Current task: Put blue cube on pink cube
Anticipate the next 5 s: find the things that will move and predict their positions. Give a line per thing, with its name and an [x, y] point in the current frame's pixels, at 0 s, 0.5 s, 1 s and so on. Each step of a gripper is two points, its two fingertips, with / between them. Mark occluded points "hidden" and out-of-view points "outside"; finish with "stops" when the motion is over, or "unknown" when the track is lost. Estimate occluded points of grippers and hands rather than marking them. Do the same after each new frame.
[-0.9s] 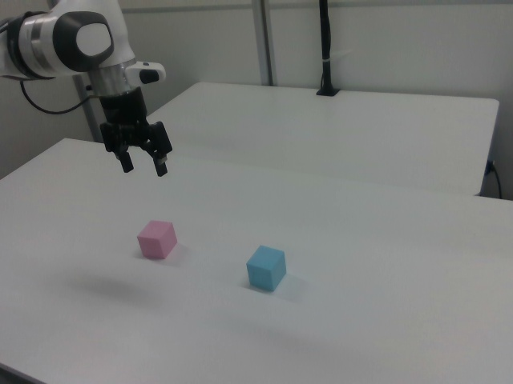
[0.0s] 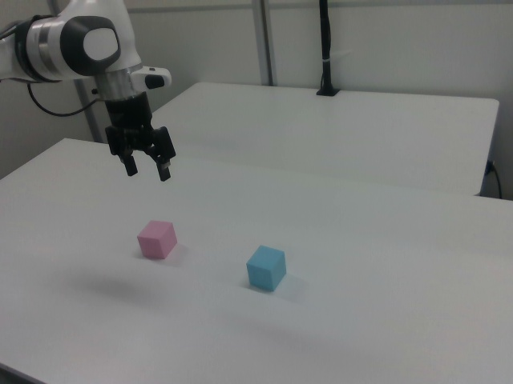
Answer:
blue cube: [266, 268] [266, 268] [266, 268] [266, 268] [266, 268] [266, 268] [266, 268] [266, 268] [266, 268] [263, 250] [258, 217]
gripper: [166, 180]/[135, 175] [166, 181]/[135, 176] [165, 182]/[134, 177] [165, 183]/[134, 178] [166, 185]/[135, 180] [220, 193]/[185, 188] [267, 207]/[231, 198] [278, 224]/[243, 216] [285, 265]/[250, 259] [282, 274]/[259, 271] [286, 263]/[263, 260]

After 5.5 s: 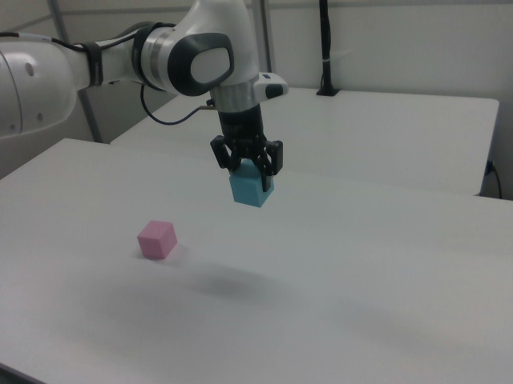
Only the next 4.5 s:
blue cube: [252, 182] [217, 171] [163, 157] [150, 175] [147, 199] [150, 210] [152, 220] stops
gripper: [267, 191]/[243, 187] [236, 180]/[214, 177] [172, 163]/[151, 159] [159, 174]/[139, 171] [161, 206]/[141, 204] [165, 225]/[146, 224] [171, 230]/[143, 227] [167, 200]/[139, 197] [163, 170]/[132, 166] [180, 164]/[147, 159]

